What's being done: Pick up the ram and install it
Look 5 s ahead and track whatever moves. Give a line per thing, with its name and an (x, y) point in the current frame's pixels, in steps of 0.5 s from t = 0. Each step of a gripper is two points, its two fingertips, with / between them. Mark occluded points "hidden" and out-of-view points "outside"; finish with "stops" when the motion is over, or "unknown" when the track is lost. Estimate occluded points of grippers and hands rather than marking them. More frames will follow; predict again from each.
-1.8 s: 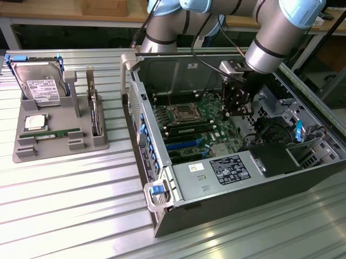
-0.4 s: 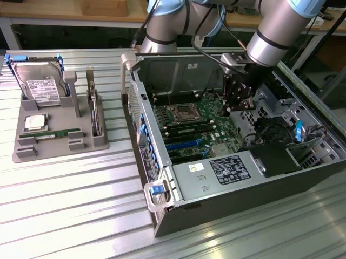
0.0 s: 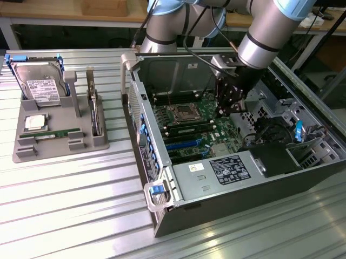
gripper: (217, 116)/(217, 116) (214, 120)/(214, 120) (213, 123)/(213, 123) (213, 124)/(213, 124) (214, 122)/(214, 122) (207, 122)/(207, 122) (195, 123)/(195, 123) (178, 126)/(178, 126) (172, 129)/(172, 129) (173, 129)/(173, 129) (187, 126)/(187, 126)

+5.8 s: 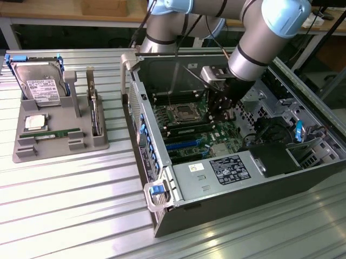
gripper: (207, 121)/(207, 122) (218, 119)/(218, 119) (225, 114)/(225, 114) (229, 110)/(229, 110) (229, 109)/(229, 109) (229, 109)/(229, 109) (230, 108)/(230, 109) (231, 108)/(231, 108) (232, 108)/(232, 108) stops

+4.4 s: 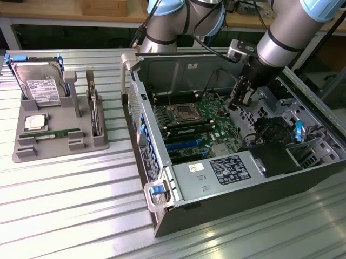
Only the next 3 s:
gripper: (232, 107)/(232, 107) (233, 107)/(233, 107) (235, 107)/(235, 107) (236, 108)/(236, 108) (238, 108)/(238, 108) stops

